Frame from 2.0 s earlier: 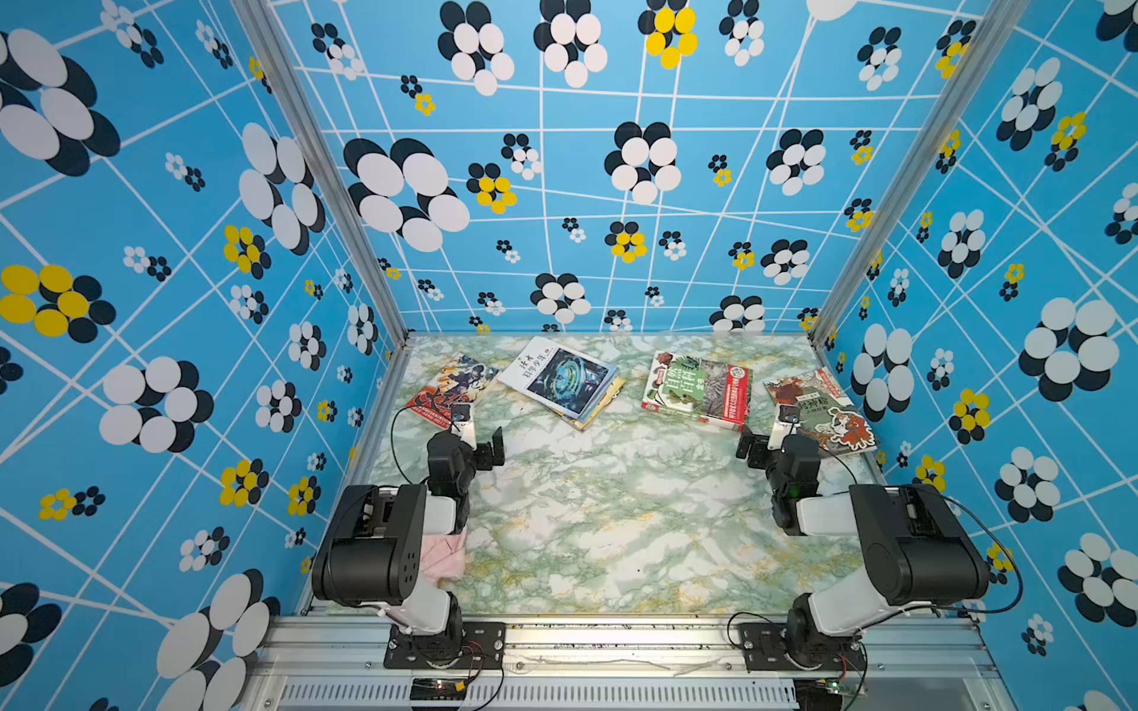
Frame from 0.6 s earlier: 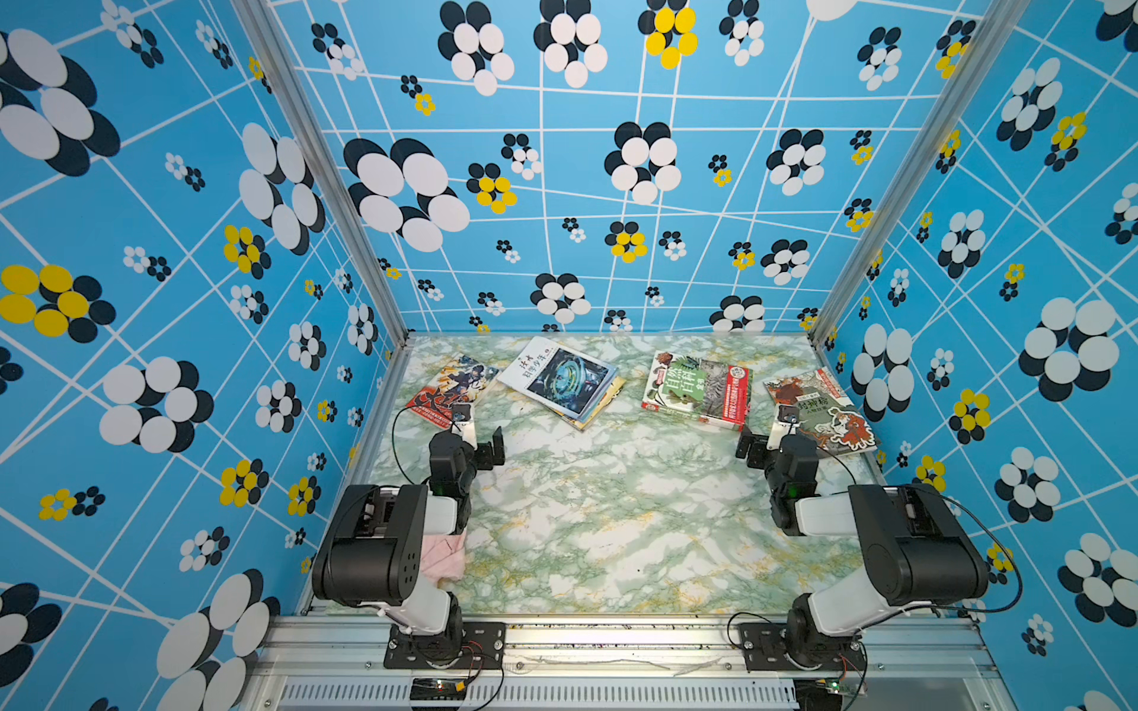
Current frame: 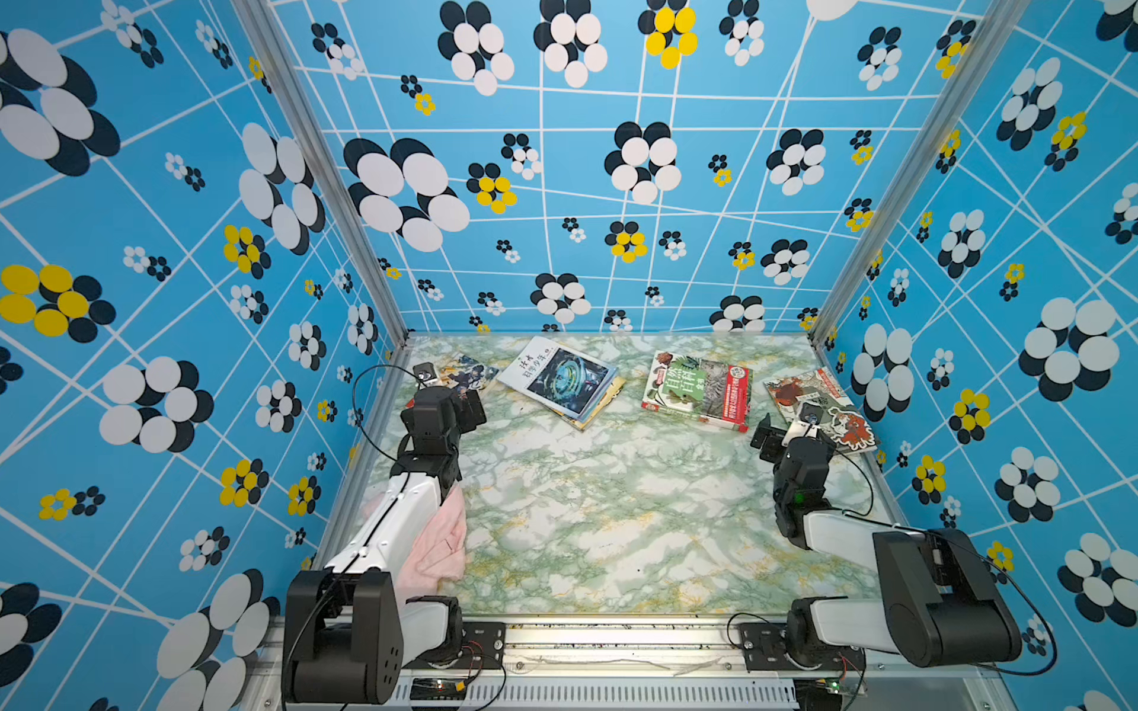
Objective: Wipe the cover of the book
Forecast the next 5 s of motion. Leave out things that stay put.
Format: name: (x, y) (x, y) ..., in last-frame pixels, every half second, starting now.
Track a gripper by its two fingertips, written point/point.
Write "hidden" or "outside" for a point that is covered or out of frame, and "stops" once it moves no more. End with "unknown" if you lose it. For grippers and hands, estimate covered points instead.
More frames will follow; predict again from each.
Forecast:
pink cloth: (427, 542) (427, 542) (427, 542) (432, 533) (519, 491) (579, 453) (598, 452) (606, 445) (613, 441) stops
robot's left gripper: (423, 407)/(468, 394) (399, 514)/(437, 478) (417, 559)/(447, 520) (444, 536)/(457, 521) (524, 494)/(529, 489) (581, 464)/(585, 461) (596, 451)/(599, 448) (602, 440)/(604, 436) stops
robot's right gripper: (769, 416)/(817, 430) (751, 404)/(797, 418) (708, 416)/(755, 421) (692, 418)/(736, 421) (653, 423)/(688, 422) (610, 418)/(620, 420) (600, 432)/(605, 435) (598, 450)/(600, 439) (603, 450)/(616, 426) (607, 459)/(631, 425) (627, 463)/(655, 422)

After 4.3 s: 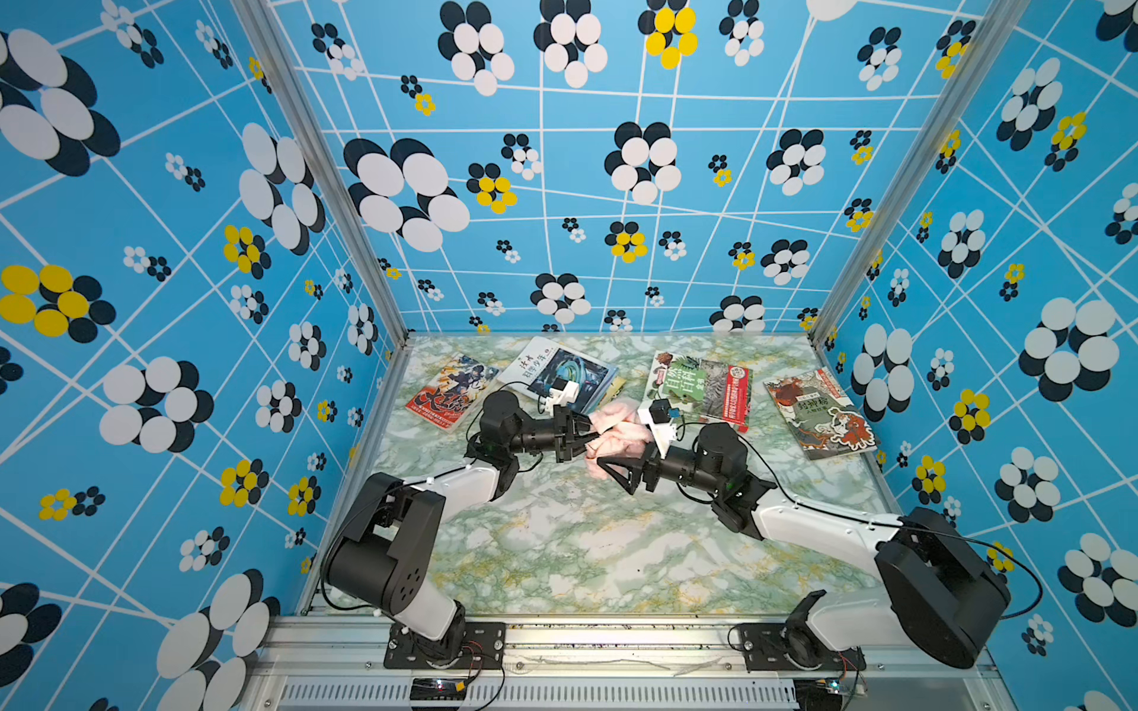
pink cloth: (617, 439) (616, 440) (615, 440) (614, 438) (616, 427) (622, 426) (629, 411) (634, 419) (634, 426) stops
robot's left gripper: (612, 434)/(612, 430) (611, 437)/(613, 433) (607, 443)/(609, 440) (614, 437)/(615, 434) (618, 429)/(618, 425) (601, 426)/(604, 405) (539, 386)/(568, 366) (510, 401)/(532, 377) (509, 394)/(518, 377) (509, 386)/(514, 377) (512, 380)/(514, 377)
robot's right gripper: (598, 460)/(618, 430) (620, 463)/(648, 424) (618, 469)/(643, 427) (593, 464)/(615, 422) (595, 434)/(607, 420) (610, 431)/(613, 427) (622, 412)/(626, 410) (627, 425)/(631, 424) (629, 431)/(633, 430) stops

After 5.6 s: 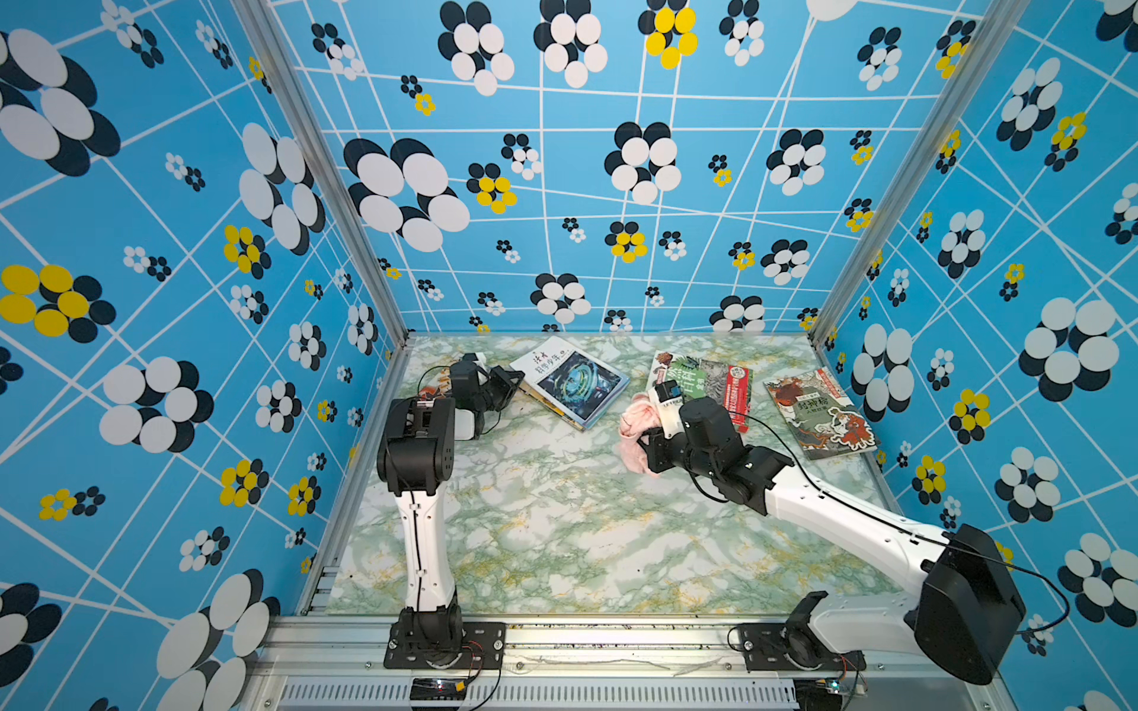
pink cloth: (642, 434) (656, 420) (650, 444) (648, 469) (653, 476) (651, 476) (637, 470) (624, 464) (638, 455) (621, 462) (655, 464)
blue and white book: (571, 380) (603, 436) (628, 490) (637, 510) stops
robot's left gripper: (524, 375)/(524, 373) (545, 394)/(546, 392) (600, 456)/(602, 455) (577, 485)/(600, 473) (595, 522)/(614, 511) (608, 521)/(611, 519) stops
robot's right gripper: (637, 435)/(641, 434) (655, 419)/(659, 418) (636, 441)/(640, 440) (646, 467)/(650, 466) (651, 478)/(656, 478) (648, 478)/(652, 478) (608, 467)/(612, 467) (627, 460)/(631, 460) (640, 458)/(644, 459) (599, 465)/(603, 466) (663, 466)/(667, 467)

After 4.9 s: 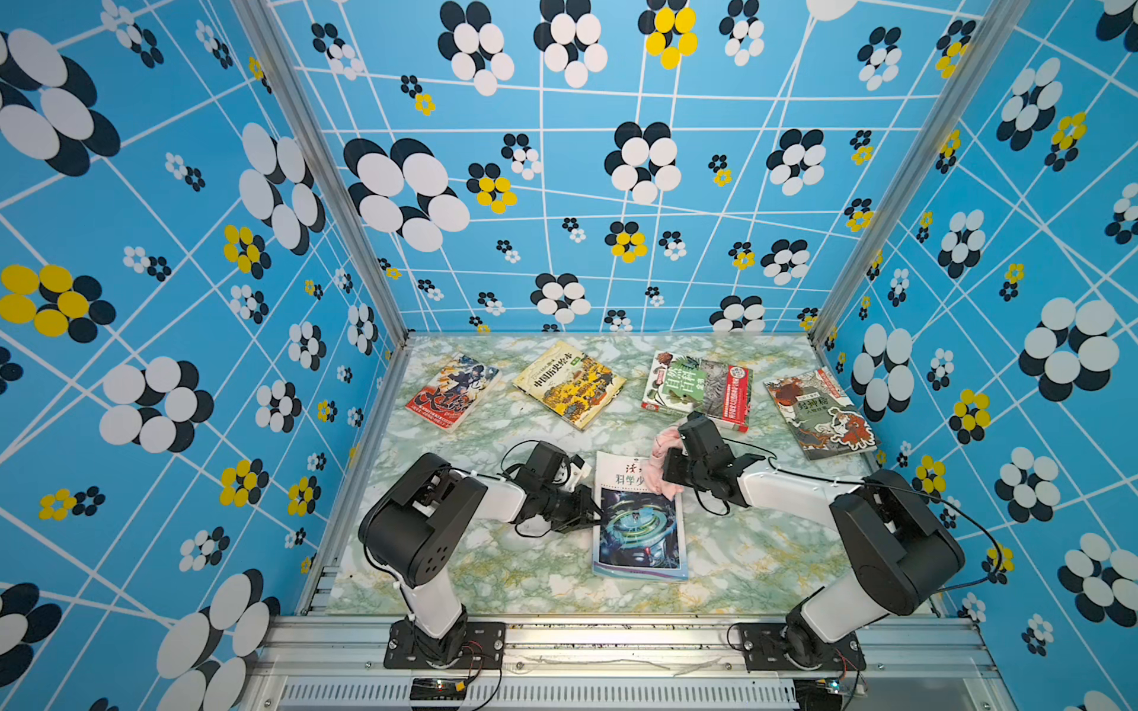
pink cloth: (667, 460) (606, 476) (613, 469) (641, 460) (655, 459) (596, 475) (653, 464) (639, 468) (626, 471) (636, 496) (647, 480)
blue and white book: (640, 515) (638, 514) (636, 511) (635, 510) (634, 507) (633, 501) (633, 501) (632, 498) (630, 494) (627, 491) (622, 483)
robot's left gripper: (605, 522)/(607, 521) (602, 520)/(604, 519) (600, 517)/(602, 516) (599, 517)/(601, 515) (598, 512)/(600, 511) (598, 511)/(600, 510) (599, 509)/(601, 508) (598, 507)/(600, 506) (598, 506)/(599, 505) (594, 497)/(596, 495) (591, 491)/(592, 490)
robot's right gripper: (666, 465)/(670, 466) (608, 477)/(612, 477) (653, 463)/(657, 464) (644, 459)/(648, 460) (663, 465)/(667, 465) (592, 481)/(596, 481) (645, 471)/(649, 472) (633, 481)/(637, 481) (613, 493)/(617, 493) (643, 476)/(647, 477) (648, 498)/(653, 499)

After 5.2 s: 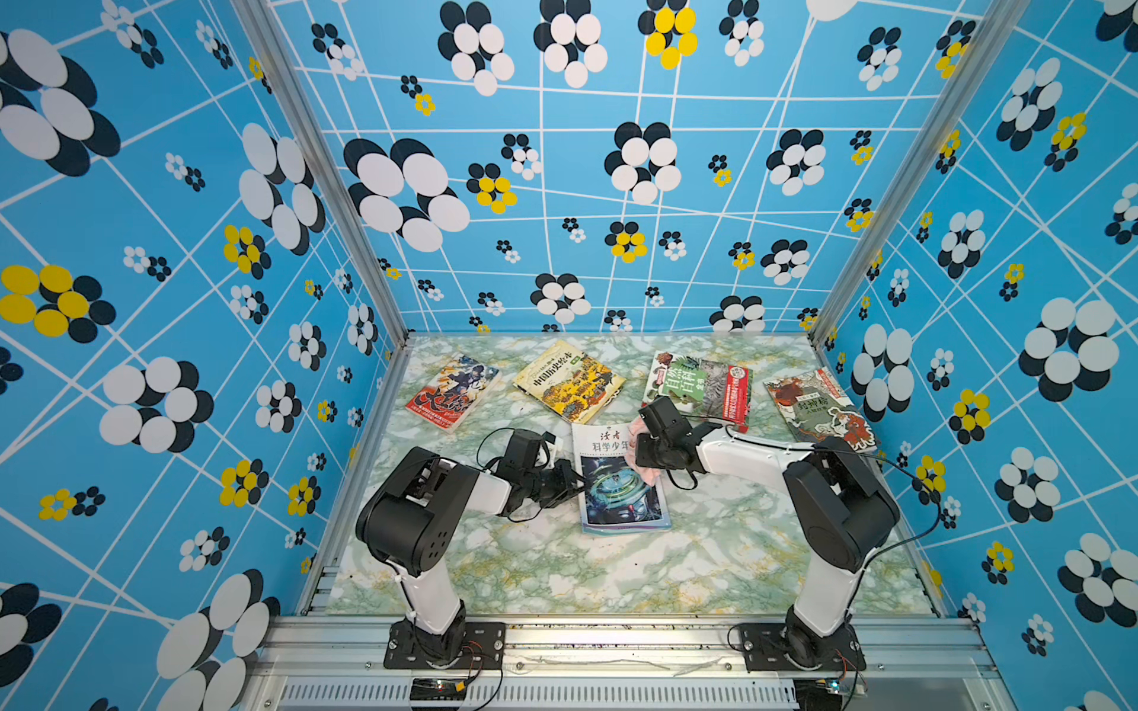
pink cloth: (647, 450) (662, 519) (657, 500) (651, 481) (629, 474) (609, 477) (649, 460) (641, 464) (619, 459) (611, 509) (605, 517)
robot's left gripper: (588, 486)/(590, 485) (587, 485)/(589, 484) (572, 470)/(591, 457) (568, 437)/(581, 426) (584, 437)/(587, 434) stops
robot's right gripper: (644, 453)/(648, 453) (664, 525)/(669, 524) (687, 504)/(692, 504) (651, 482)/(656, 481) (635, 475)/(640, 474) (591, 507)/(595, 506) (619, 453)/(623, 453) (613, 505)/(617, 504) (582, 471)/(586, 470) (625, 507)/(629, 506) (614, 533)/(618, 531)

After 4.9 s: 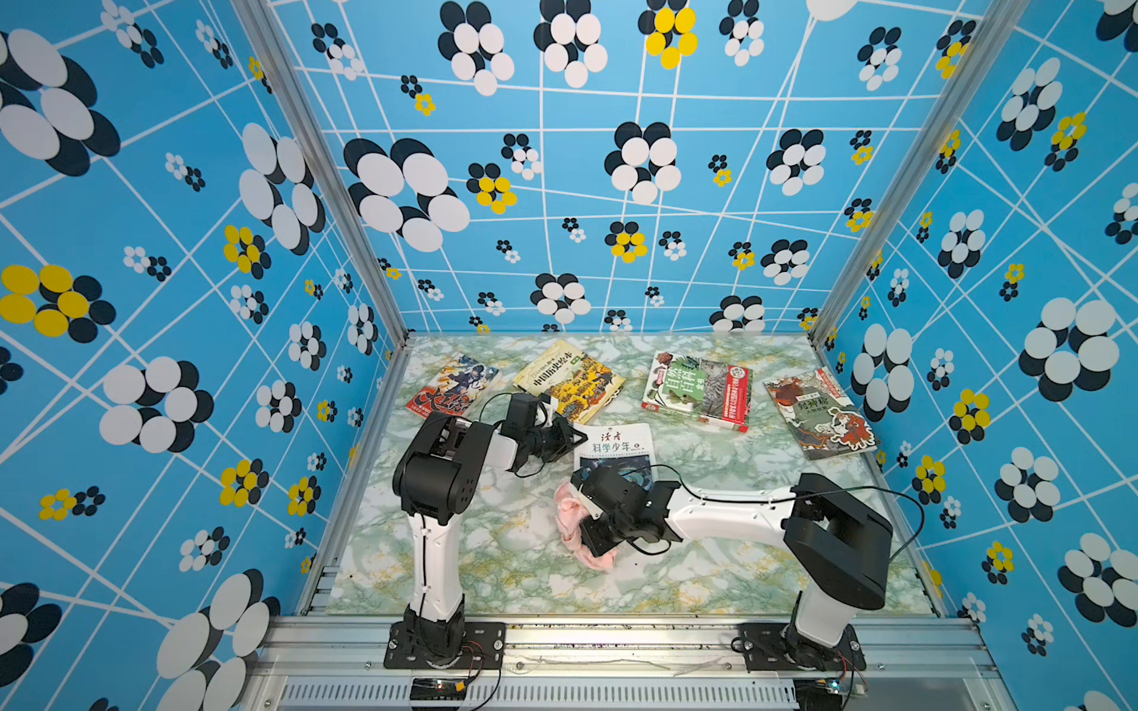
pink cloth: (585, 524) (645, 499) (650, 488) (613, 494) (648, 479) (673, 496) (663, 475) (653, 466) (630, 478) (674, 471) (628, 478)
blue and white book: (617, 476) (624, 464) (624, 465) (623, 466) (622, 469) (622, 469) (626, 471) (627, 474) (617, 485) (578, 492) (526, 487)
robot's left gripper: (586, 439)/(587, 437) (584, 433)/(586, 432) (585, 434)/(587, 433) (585, 434)/(587, 433) (586, 435)/(587, 434) (586, 435)/(587, 434) (589, 437)/(590, 436) (589, 440)/(590, 439) (583, 449)/(585, 447) (534, 453)/(537, 452) (459, 446)/(502, 439)
robot's right gripper: (585, 539)/(589, 537) (626, 517)/(630, 516) (623, 502)/(627, 502) (617, 500)/(621, 499) (653, 479)/(657, 480) (658, 510)/(662, 510) (635, 459)/(639, 459) (636, 495)/(640, 495) (593, 472)/(597, 472) (665, 478)/(669, 478) (618, 487)/(621, 487)

